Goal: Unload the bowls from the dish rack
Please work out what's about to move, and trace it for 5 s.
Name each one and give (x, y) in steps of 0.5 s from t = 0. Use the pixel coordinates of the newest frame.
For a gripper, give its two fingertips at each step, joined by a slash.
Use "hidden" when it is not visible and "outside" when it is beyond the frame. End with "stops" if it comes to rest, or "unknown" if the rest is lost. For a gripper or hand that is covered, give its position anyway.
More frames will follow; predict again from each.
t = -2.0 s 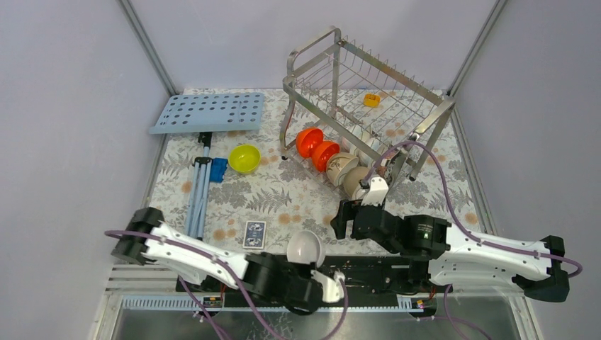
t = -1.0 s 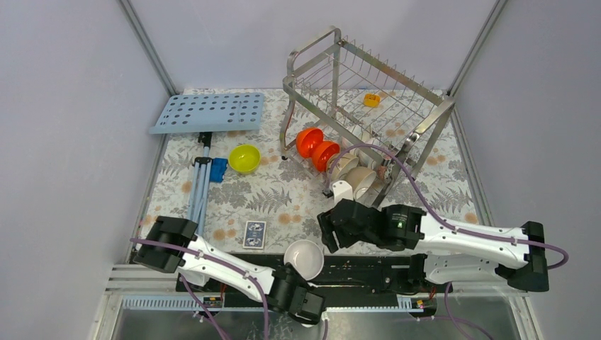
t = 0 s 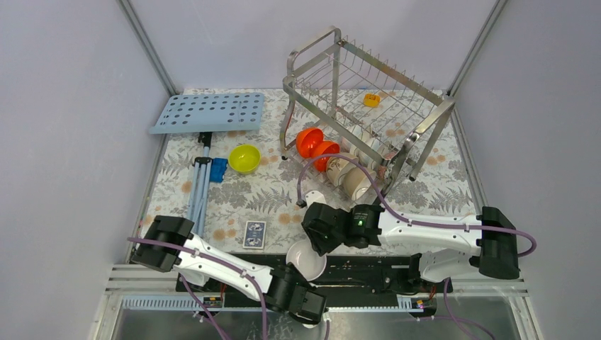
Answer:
white bowl: (306, 259) (308, 259) (314, 250) (320, 241) (320, 240) (318, 237) (316, 234) (310, 225) (303, 211) (259, 189) (242, 194)
robot's left gripper: (290, 267)/(290, 267) (292, 268)/(291, 269) (306, 241)/(297, 269) (299, 221)/(314, 253) (286, 208)/(313, 208) (287, 221)/(313, 218) (294, 227)/(305, 226) (298, 229)/(298, 229) (286, 213)/(286, 213) (243, 195)/(243, 195) (230, 206)/(230, 206)
robot's right gripper: (314, 248)/(321, 243) (321, 248)/(321, 248) (326, 236)/(326, 236) (338, 232)/(338, 232) (335, 230)/(335, 230) (334, 227)/(334, 227) (333, 226)/(333, 226) (331, 225)/(331, 225) (318, 221)/(341, 216) (327, 233)/(346, 227) (325, 234)/(343, 228)

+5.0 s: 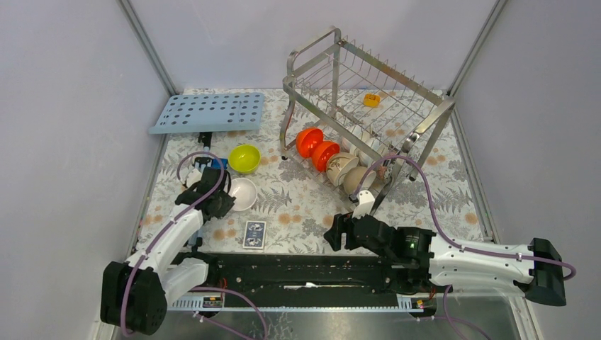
robot's left gripper: (229, 206)/(229, 206) (224, 206)/(224, 206) (225, 205)/(226, 203) (225, 206)/(227, 203) (219, 196)/(234, 180) (253, 179)/(274, 174) (276, 180)/(297, 182) (274, 182)/(295, 183) (274, 182)/(296, 182) (276, 182)/(296, 181) (269, 162)/(292, 159)
robot's right gripper: (325, 235)/(343, 229) (325, 236)/(343, 229) (325, 236)/(343, 229) (325, 236)/(343, 229) (326, 235)/(343, 226) (316, 229)/(332, 214) (326, 207)/(342, 190) (381, 179)/(401, 171) (414, 177)/(424, 178) (401, 189)/(418, 192) (387, 194)/(408, 194)

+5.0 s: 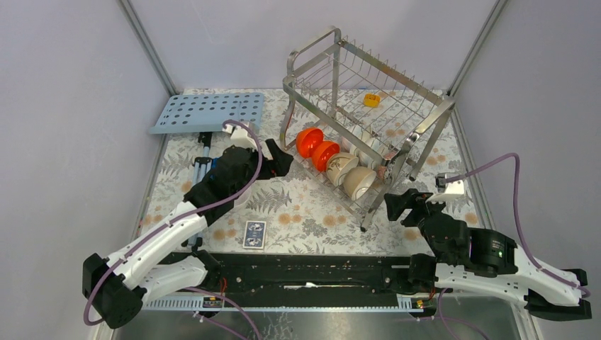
metal dish rack: (364, 124) (364, 124) (364, 124) (362, 119) (357, 110) (355, 104) (355, 104) (354, 105) (354, 105) (352, 109) (350, 113)
orange bowl: (310, 143) (310, 143) (310, 143) (308, 138) (305, 128) (303, 123) (303, 123) (303, 123) (303, 125) (301, 131) (299, 138)
orange bowl: (326, 156) (326, 156) (326, 156) (324, 151) (321, 141) (318, 135) (318, 135) (318, 136) (317, 137) (317, 143) (316, 149)
patterned beige bowl: (342, 168) (342, 168) (342, 168) (340, 163) (337, 153) (334, 147) (334, 147) (333, 148) (332, 148) (333, 153) (334, 159)
plain beige bowl: (359, 182) (359, 182) (359, 182) (357, 177) (354, 166) (351, 160) (351, 160) (350, 161) (349, 161) (351, 166) (354, 171)
robot's left gripper: (268, 159)/(292, 156) (267, 162)/(290, 160) (268, 168)/(290, 166) (265, 171)/(287, 169) (256, 173)/(279, 171) (248, 136)/(275, 133) (259, 103)/(282, 107) (272, 93)/(291, 97) (282, 97)/(288, 99) (279, 106)/(285, 107) (275, 116)/(282, 117)
robot's right gripper: (385, 194)/(406, 194) (374, 190)/(396, 189) (375, 178)/(390, 179) (380, 168)/(388, 169) (374, 155)/(380, 156) (368, 153)/(375, 153) (366, 155)/(374, 155) (364, 159)/(371, 159) (364, 159)/(371, 159) (364, 161)/(383, 164) (373, 175)/(385, 177)

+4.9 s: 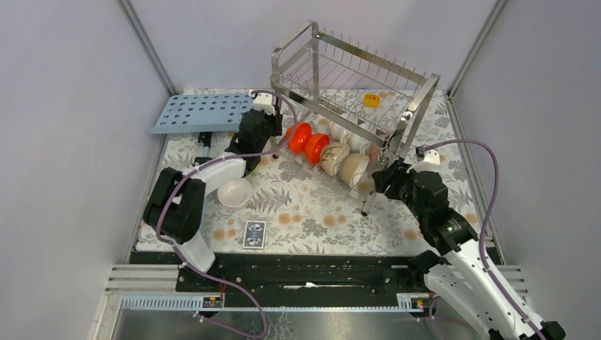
metal dish rack: (350, 113) (346, 115) (335, 111) stops
orange bowl: (300, 137) (296, 145) (288, 145) (289, 147) stops
plain beige bowl: (353, 170) (355, 171) (351, 157) (355, 151) (356, 149) stops
robot's left gripper: (276, 114)/(282, 115) (273, 126)/(280, 126) (266, 129)/(273, 129) (271, 136)/(277, 136) (272, 138)/(278, 138) (273, 141)/(280, 140) (272, 144)/(289, 142) (263, 158)/(287, 156) (258, 178)/(282, 175) (259, 179)/(282, 176) (261, 182)/(283, 177)
robot's right gripper: (373, 174)/(386, 176) (378, 176)/(385, 177) (381, 154)/(388, 156) (387, 143)/(395, 145) (388, 139)/(396, 141) (383, 141)/(401, 149) (390, 152)/(412, 161) (378, 176)/(397, 180) (375, 168)/(391, 172) (372, 148)/(386, 153) (366, 151)/(378, 154)

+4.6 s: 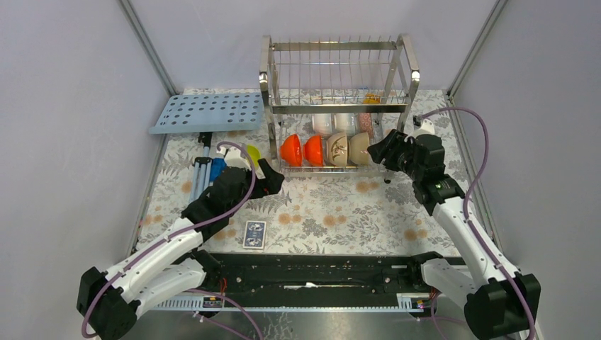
robot's left gripper: (260, 180)/(283, 176) (261, 182)/(283, 177) (262, 181)/(284, 177) (263, 180)/(285, 177) (263, 180)/(285, 176) (263, 180)/(285, 176) (263, 180)/(285, 177) (264, 181)/(286, 178) (264, 181)/(286, 178) (262, 164)/(286, 161) (264, 150)/(278, 147)
robot's right gripper: (369, 148)/(382, 152) (366, 152)/(378, 154) (364, 150)/(374, 151) (361, 150)/(366, 150) (360, 149)/(364, 149) (362, 151)/(365, 151) (362, 151)/(365, 151) (364, 148)/(364, 148) (362, 145)/(372, 146) (367, 153)/(379, 152) (382, 164)/(396, 167)

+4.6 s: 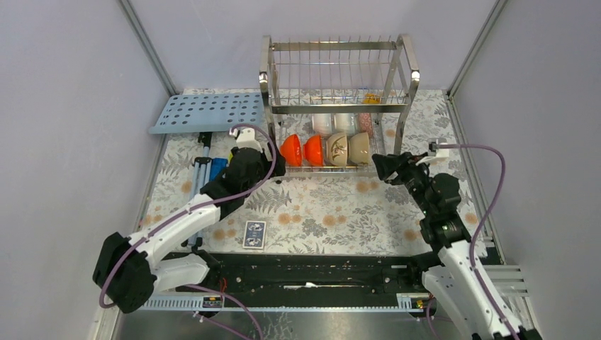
orange bowl: (291, 150) (290, 146) (290, 142) stops
robot's left gripper: (261, 161)/(284, 158) (269, 146)/(278, 145) (268, 132)/(275, 131) (256, 136)/(280, 133) (236, 164)/(259, 156) (234, 180)/(257, 171) (238, 185)/(260, 177) stops
robot's right gripper: (374, 155)/(387, 155) (379, 166)/(393, 168) (369, 180)/(382, 179) (363, 180)/(374, 180) (322, 179)/(333, 177) (294, 153)/(306, 153) (283, 142)/(294, 143) (282, 141)/(290, 141) (284, 140)/(286, 140) stops

